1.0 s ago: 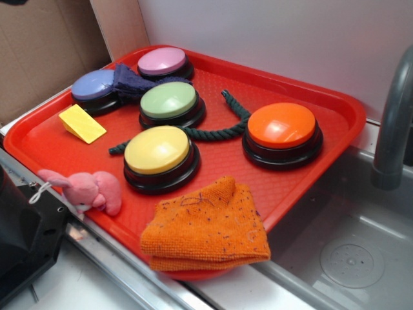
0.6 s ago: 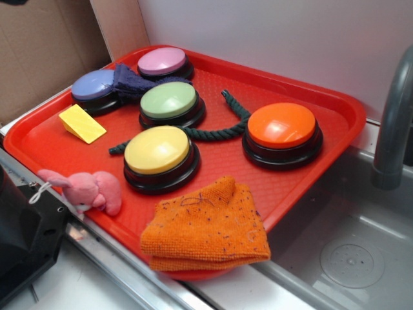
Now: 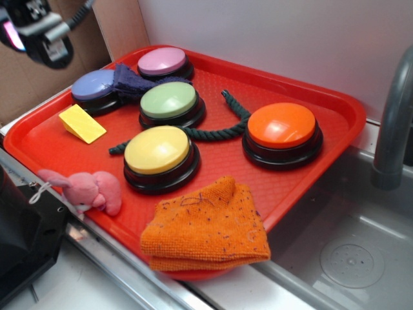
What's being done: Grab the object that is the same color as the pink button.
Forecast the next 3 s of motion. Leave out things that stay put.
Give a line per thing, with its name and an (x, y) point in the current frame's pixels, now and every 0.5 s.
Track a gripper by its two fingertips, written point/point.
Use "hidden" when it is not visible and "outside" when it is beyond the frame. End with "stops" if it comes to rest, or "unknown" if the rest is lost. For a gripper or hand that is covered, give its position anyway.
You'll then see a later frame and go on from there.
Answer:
pink plush bunny: (88, 191) (88, 190) (86, 190) (84, 189) (86, 167) (91, 106) (94, 48)
robot's right gripper: (37, 57)/(65, 68) (71, 124)/(104, 140) (72, 166)/(107, 183) (78, 189)/(114, 205) (85, 190)/(112, 202) (101, 109)/(127, 118) (126, 21)/(150, 29)

